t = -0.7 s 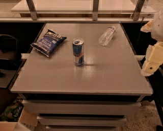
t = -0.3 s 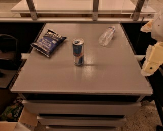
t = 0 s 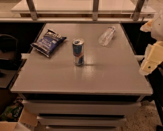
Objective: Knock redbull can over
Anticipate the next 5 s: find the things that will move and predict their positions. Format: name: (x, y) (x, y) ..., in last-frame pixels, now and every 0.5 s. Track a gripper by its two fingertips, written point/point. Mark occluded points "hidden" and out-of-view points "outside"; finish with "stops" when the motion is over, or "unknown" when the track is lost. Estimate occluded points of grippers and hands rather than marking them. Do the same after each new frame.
white gripper with cream fingers: (143, 73)/(141, 29) (126, 71)/(130, 31) (115, 70)/(122, 34) (105, 69)/(114, 37) (96, 69)/(105, 40) (93, 70)/(102, 42) (90, 71)/(99, 44) (82, 72)/(92, 43) (75, 70)/(86, 44) (72, 65)/(80, 45) (71, 57)/(76, 49)

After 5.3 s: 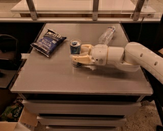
blue and silver Red Bull can: (76, 53) (78, 52) (79, 51) (80, 50) (80, 51) (79, 53) (78, 56) (77, 58) (77, 61) (76, 62) (75, 63)
white gripper with cream fingers: (71, 57)/(76, 48) (73, 56)/(77, 47) (76, 57)/(78, 47) (77, 57)/(78, 46) (77, 57)/(77, 47) (77, 60)/(75, 49) (78, 63)/(74, 53) (79, 65)/(73, 55) (79, 68)/(72, 58) (78, 68)/(71, 58) (78, 69)/(70, 59)

